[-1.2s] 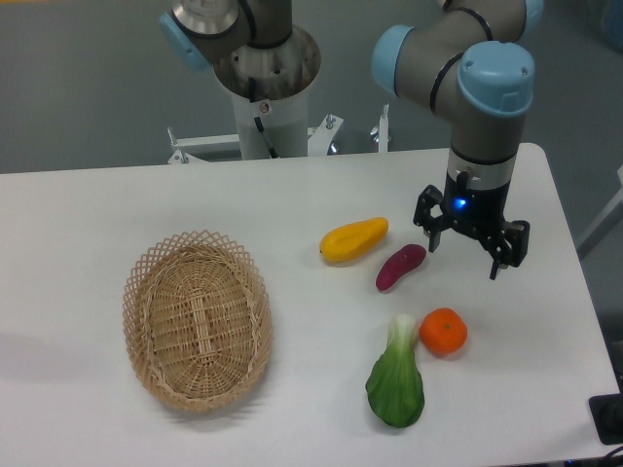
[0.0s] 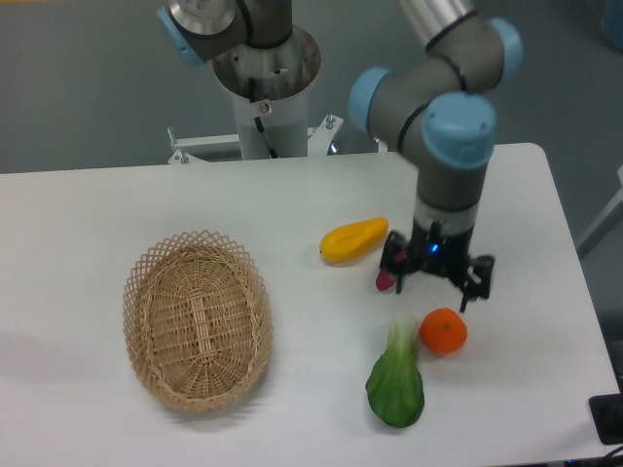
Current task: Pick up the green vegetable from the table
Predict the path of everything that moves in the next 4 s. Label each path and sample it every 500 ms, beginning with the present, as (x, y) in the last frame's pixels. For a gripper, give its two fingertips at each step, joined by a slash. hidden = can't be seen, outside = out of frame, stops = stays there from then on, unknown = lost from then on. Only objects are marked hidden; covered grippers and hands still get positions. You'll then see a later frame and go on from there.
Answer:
green bok choy: (396, 379) (396, 379) (396, 379) (397, 380) (397, 381) (398, 383) (375, 375) (337, 359) (330, 338)
gripper: (459, 305)/(401, 288) (426, 345)/(374, 327) (428, 347)/(378, 329) (422, 353)/(373, 335) (419, 348)/(388, 337) (413, 347)/(397, 341) (414, 345)/(397, 340) (358, 326)/(340, 319) (356, 304)/(338, 296)

